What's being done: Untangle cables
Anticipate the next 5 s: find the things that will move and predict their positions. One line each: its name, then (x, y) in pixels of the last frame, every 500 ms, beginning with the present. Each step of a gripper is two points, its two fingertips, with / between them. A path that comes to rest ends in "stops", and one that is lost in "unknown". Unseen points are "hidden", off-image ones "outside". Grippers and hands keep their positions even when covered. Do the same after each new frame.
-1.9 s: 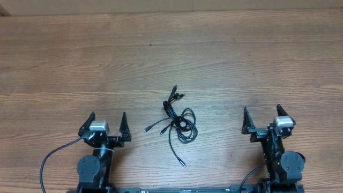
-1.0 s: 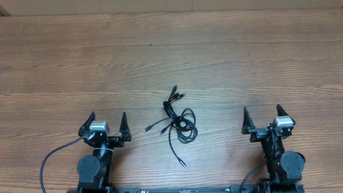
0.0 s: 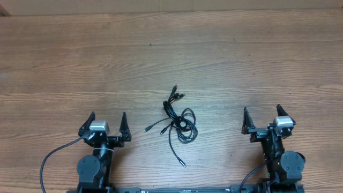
robot's left gripper: (96, 113)/(124, 113) (96, 113)/(124, 113) (96, 113)/(124, 113) (95, 112)/(124, 112) (96, 114)/(124, 114) (94, 117)/(123, 117) (98, 112)/(126, 113) (103, 109)/(129, 110) (104, 109)/(131, 109) (105, 109)/(131, 110) (108, 107)/(133, 109)

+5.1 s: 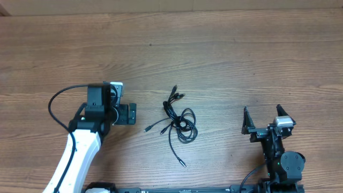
robot's left gripper: (109, 108)/(134, 110) (113, 106)/(137, 109) (117, 104)/(141, 108) (117, 102)/(141, 107) (117, 107)/(141, 108) (118, 108)/(142, 109) (119, 108)/(143, 109) (125, 105)/(149, 109) (125, 105)/(149, 108) (128, 104)/(152, 109) (131, 105)/(154, 109)

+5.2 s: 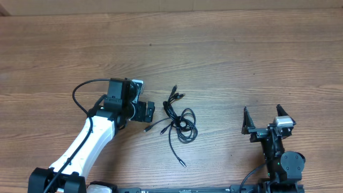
robot's left gripper: (131, 105)/(154, 109) (134, 104)/(156, 108) (135, 104)/(158, 109) (135, 107)/(158, 111) (137, 108)/(159, 110) (139, 111)/(161, 107) (142, 111)/(161, 100) (153, 113)/(174, 104) (161, 113)/(175, 107) (165, 109)/(170, 107) (170, 107)/(170, 106)

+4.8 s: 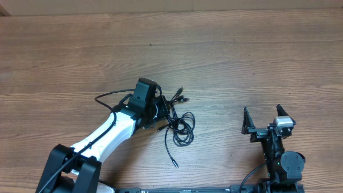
tangled black cable bundle: (177, 123) (179, 113) (181, 108) (182, 112) (182, 117) (178, 119) (172, 117) (168, 122) (169, 123) (173, 125) (180, 124)
robot's left gripper: (167, 108)/(168, 108) (172, 99)/(172, 98) (172, 88)/(173, 87) (170, 96)/(171, 95) (166, 103)/(167, 102) (164, 103)/(164, 102) (158, 102)/(159, 102) (156, 105)/(157, 105) (156, 106)/(157, 105) (162, 107)/(163, 106) (169, 107)/(169, 106)
robot's right gripper: (246, 108)/(276, 105) (246, 108)/(276, 105) (251, 104)/(281, 101) (247, 112)/(273, 107) (228, 112)/(246, 100) (217, 103)/(229, 100) (189, 109)/(203, 107) (177, 119)/(191, 107) (174, 126)/(186, 108) (173, 126)/(182, 107) (173, 125)/(181, 107)

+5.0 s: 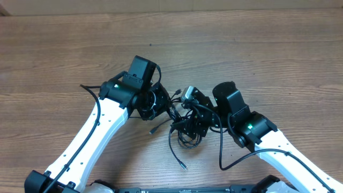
tangled black cable bundle: (180, 124) (180, 123) (178, 126) (175, 129) (174, 126) (172, 121) (176, 116) (180, 113) (180, 114) stops
robot's left gripper: (169, 107)/(169, 106) (169, 106)/(170, 106) (165, 107)/(169, 104) (152, 113)/(168, 100) (152, 109)/(162, 95) (165, 108)/(170, 97) (165, 112)/(173, 92) (158, 105)/(163, 88) (161, 103)/(164, 89) (162, 99)/(164, 93) (163, 96)/(163, 96)
robot's right gripper: (173, 125)/(181, 107) (175, 119)/(177, 116) (174, 116)/(174, 116) (171, 120)/(171, 120) (172, 114)/(172, 114) (168, 110)/(168, 110) (174, 102)/(174, 102) (178, 102)/(178, 102) (178, 103)/(178, 103) (178, 105)/(178, 104) (178, 107)/(179, 102)

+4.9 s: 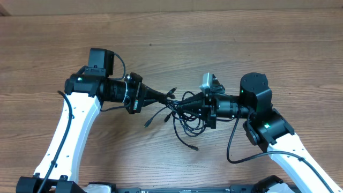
tangled black cable bundle: (183, 113) (181, 113) (178, 113) (178, 112) (179, 110) (178, 113) (175, 118) (172, 120) (161, 123) (157, 122) (161, 124)
robot's left gripper: (163, 96)/(163, 96) (160, 97)/(160, 96) (160, 99)/(160, 98) (160, 99)/(160, 99) (158, 101)/(158, 101) (157, 102)/(157, 101) (154, 105)/(154, 105) (151, 108)/(151, 108) (139, 111)/(139, 111) (137, 111)/(137, 111) (140, 112)/(140, 112)
robot's right gripper: (178, 105)/(178, 105) (177, 116)/(180, 94) (179, 115)/(185, 93) (172, 119)/(179, 98) (176, 103)/(178, 98) (175, 104)/(176, 103) (175, 109)/(175, 109) (174, 110)/(174, 110) (174, 109)/(174, 109) (175, 108)/(175, 108) (168, 121)/(176, 102)

